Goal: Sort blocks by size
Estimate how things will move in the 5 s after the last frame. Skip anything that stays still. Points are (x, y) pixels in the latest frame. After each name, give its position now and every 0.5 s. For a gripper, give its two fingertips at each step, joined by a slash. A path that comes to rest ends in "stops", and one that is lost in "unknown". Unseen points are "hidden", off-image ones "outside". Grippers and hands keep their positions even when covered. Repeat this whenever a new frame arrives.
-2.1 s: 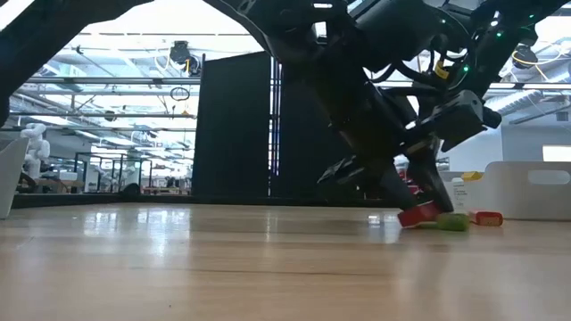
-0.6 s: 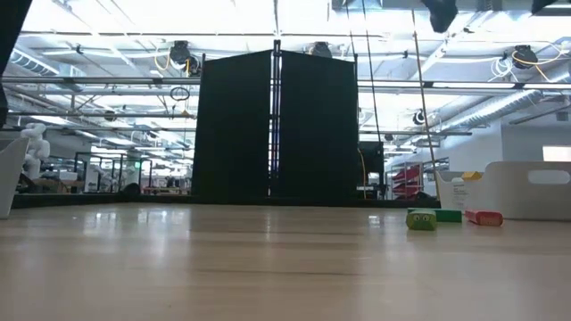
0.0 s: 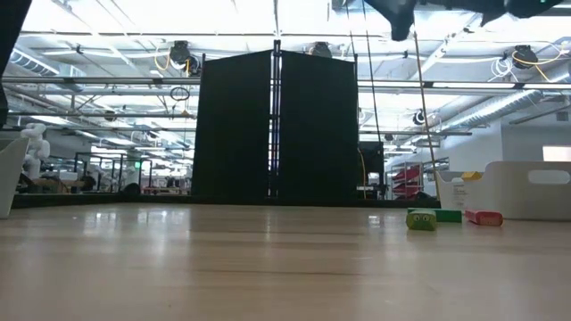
red block: hidden hidden hidden hidden hidden (417, 100) (483, 159) hidden hidden hidden hidden
dark green block: (434, 215) (434, 215) (434, 215) (434, 215) (434, 215) (434, 215) (434, 215) (434, 215) (434, 215) (434, 215) (410, 215)
robot's left gripper: outside outside outside outside outside outside (338, 10)/outside (399, 105)/(431, 81) (425, 176)/(449, 174) (419, 206)/(433, 209) (410, 214)/(415, 216)
robot's right gripper: outside outside outside outside outside (405, 105)/(411, 108) (481, 146)/(497, 143) (470, 151)/(492, 146) (470, 151)/(489, 145) (465, 150)/(483, 145) (465, 150)/(482, 145)

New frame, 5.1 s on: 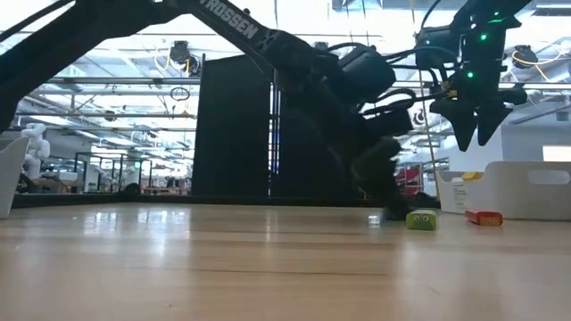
dark green block: (404, 215) (367, 93) (346, 22) (348, 34) (350, 36) (354, 47) (418, 108) (488, 158) (535, 179) (533, 180) (530, 181)
robot's left gripper: (397, 205)/(402, 206) (354, 82)/(359, 80) (342, 20)/(348, 16) (344, 27)/(350, 24) (346, 28)/(352, 24) (349, 24)/(351, 23) (337, 38)/(339, 37) (351, 53)/(358, 47) (405, 134)/(426, 124) (457, 142)/(485, 135) (477, 156)/(507, 153)
robot's right gripper: (463, 150)/(481, 145) (402, 86)/(417, 99) (382, 0)/(383, 28) (356, 20)/(360, 48) (351, 24)/(354, 45) (352, 36)/(352, 41) (397, 110)/(399, 112) (477, 141)/(481, 141) (480, 143)/(498, 139) stops

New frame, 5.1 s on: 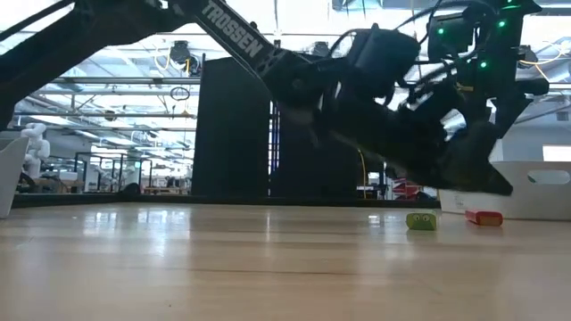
red block with yellow markings: (484, 218) (465, 216) (383, 209) (349, 212) (348, 212) (346, 212) (349, 189) (354, 160) hidden hidden hidden
robot's left gripper: (477, 172)/(507, 170) (488, 195)/(520, 198) (377, 208)/(402, 214) (345, 159)/(369, 159) (321, 174)/(352, 171) (323, 196)/(357, 193) (330, 207)/(346, 206) (347, 178)/(356, 176) (327, 65)/(334, 61) outside outside
robot's right gripper: (476, 143)/(498, 139) (476, 143)/(497, 138) (465, 142)/(486, 139) (463, 142)/(484, 138) (455, 140)/(476, 138) (452, 140)/(473, 138) (449, 139)/(469, 137) (435, 135)/(455, 135) (410, 92)/(427, 97) outside outside

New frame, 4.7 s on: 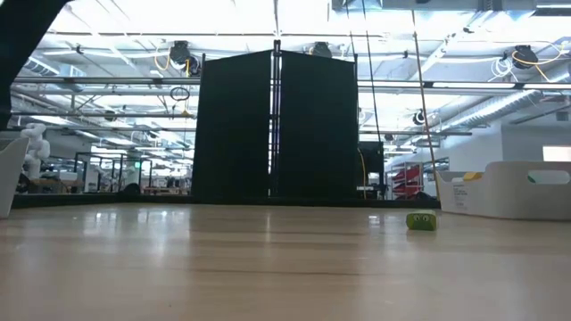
robot's left gripper: outside outside outside outside outside outside outside (354, 46)/(389, 18) (350, 104)/(391, 83) (385, 165)/(448, 143) (386, 215)/(449, 201)
robot's right gripper: outside outside outside outside outside outside (400, 66)/(405, 70) (483, 137)/(492, 137) (480, 153)/(500, 151) (475, 152)/(496, 150) (471, 152)/(491, 150)

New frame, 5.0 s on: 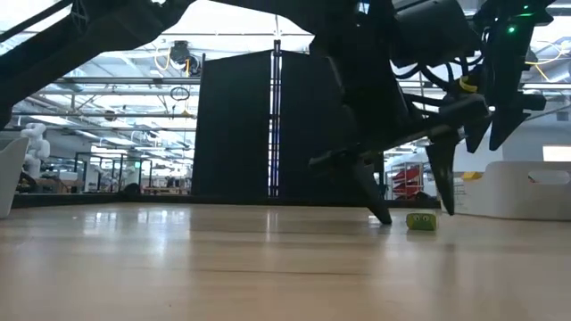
light green block with eyes: (421, 220) (426, 223) hidden hidden hidden hidden hidden hidden hidden (484, 136) (477, 167)
robot's left gripper: (386, 215)/(449, 201) (398, 217)/(415, 213) (368, 106)/(379, 102) outside outside outside outside outside outside (172, 6)/(172, 5) (158, 11)/(158, 11)
robot's right gripper: (471, 152)/(491, 150) (460, 149)/(479, 148) (422, 102)/(440, 106) outside/(393, 10) outside outside outside outside (457, 74)/(460, 75) (469, 129)/(472, 130) (462, 150)/(481, 155)

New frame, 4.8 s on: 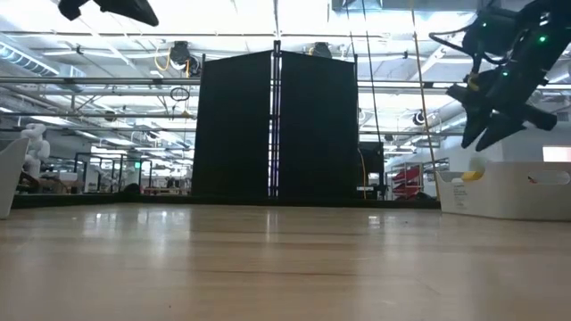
robot's left gripper: (162, 14)/(162, 14) (154, 15)/(154, 15) outside outside outside outside outside outside outside outside outside
robot's right gripper: (465, 146)/(476, 149) (448, 87)/(460, 102) outside outside outside outside outside outside outside outside outside

